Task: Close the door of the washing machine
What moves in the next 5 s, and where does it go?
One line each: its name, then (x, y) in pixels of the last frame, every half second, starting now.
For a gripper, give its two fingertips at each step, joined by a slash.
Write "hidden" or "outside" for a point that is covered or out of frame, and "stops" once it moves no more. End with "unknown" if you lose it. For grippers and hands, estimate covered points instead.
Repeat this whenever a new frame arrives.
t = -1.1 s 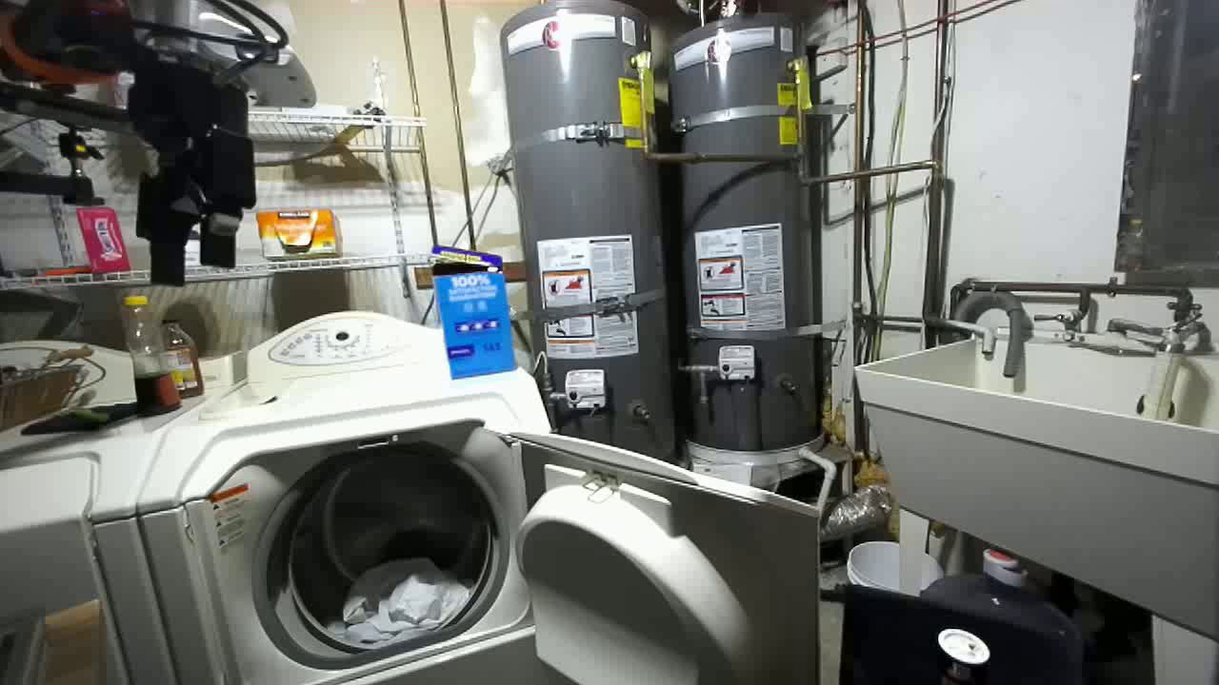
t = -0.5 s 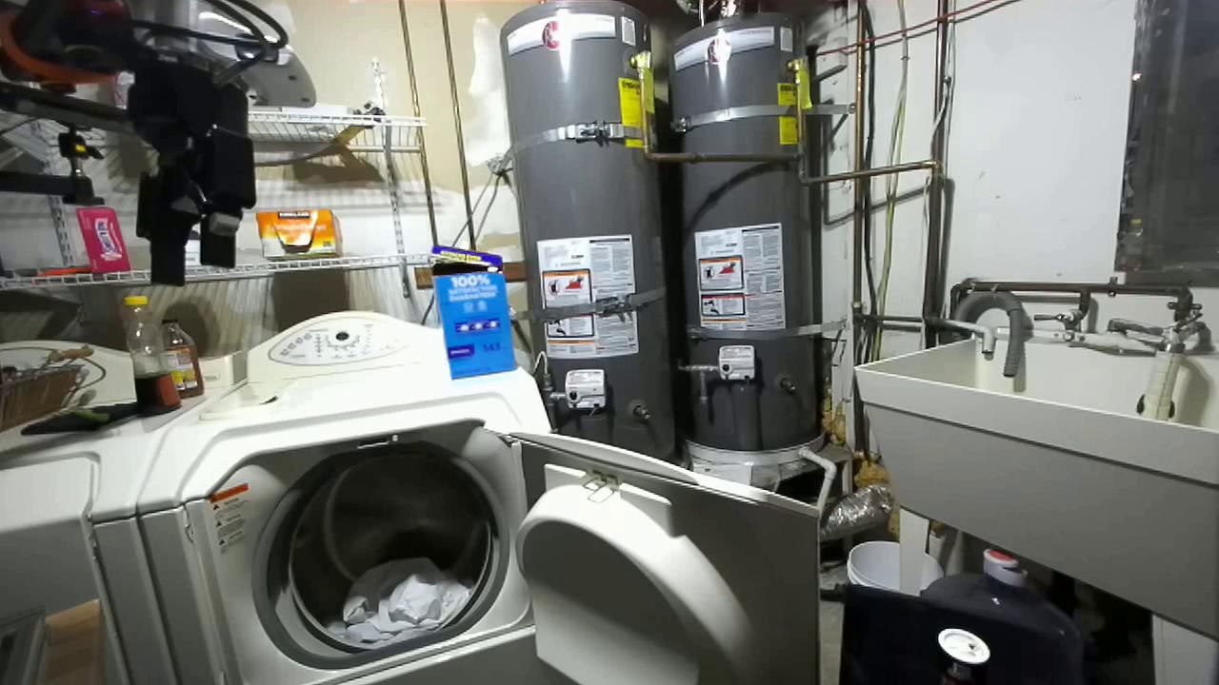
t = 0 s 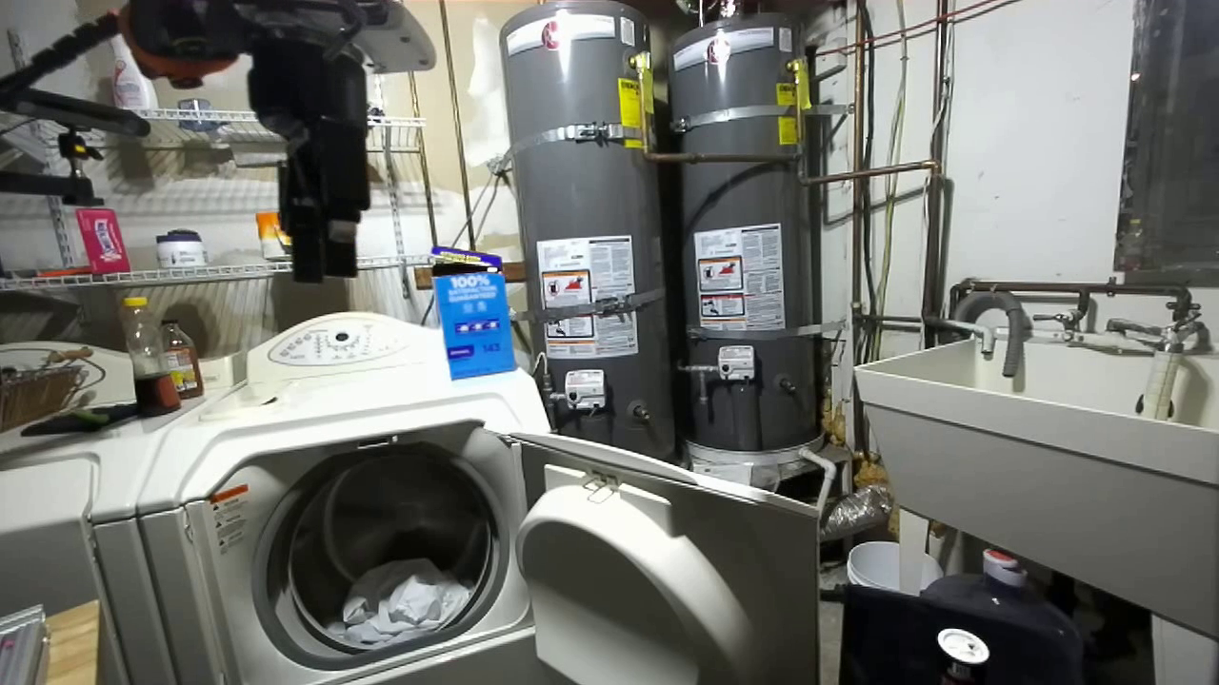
white washing machine door: (665, 582) (665, 582) (665, 582) (665, 582) (665, 582) (665, 582) (665, 582) (665, 582) (663, 584) (609, 586) (547, 588)
gripper: (343, 274)/(313, 282) (462, 292)/(428, 289) (464, 291)/(431, 289) (595, 312)/(547, 310) (694, 351)/(638, 341) (733, 370)/(676, 355) (759, 388)/(706, 374) (764, 460)/(718, 439) (743, 483)/(704, 461) (639, 490)/(605, 469) (597, 461)/(561, 441)

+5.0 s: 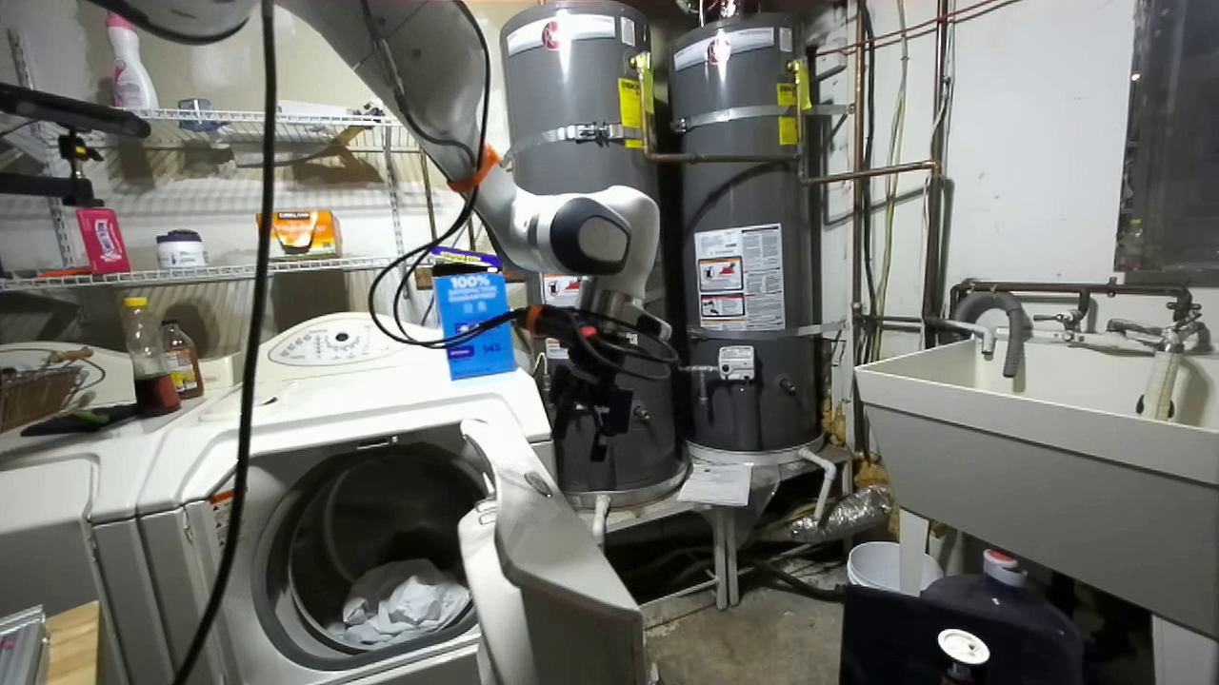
white washing machine door: (547, 588) (478, 580) (448, 580) (436, 580) (438, 580) (440, 580) (420, 580) (376, 576) (352, 566) (357, 555) (360, 550)
gripper: (597, 461)/(561, 441) (610, 459)/(568, 438) (590, 469)/(542, 449) (533, 528)/(474, 516) (524, 528)/(462, 524) (533, 557)/(483, 537) (479, 593)/(453, 555) (445, 561)/(410, 526) (449, 529)/(404, 502) (502, 495)/(447, 479) (506, 479)/(438, 486)

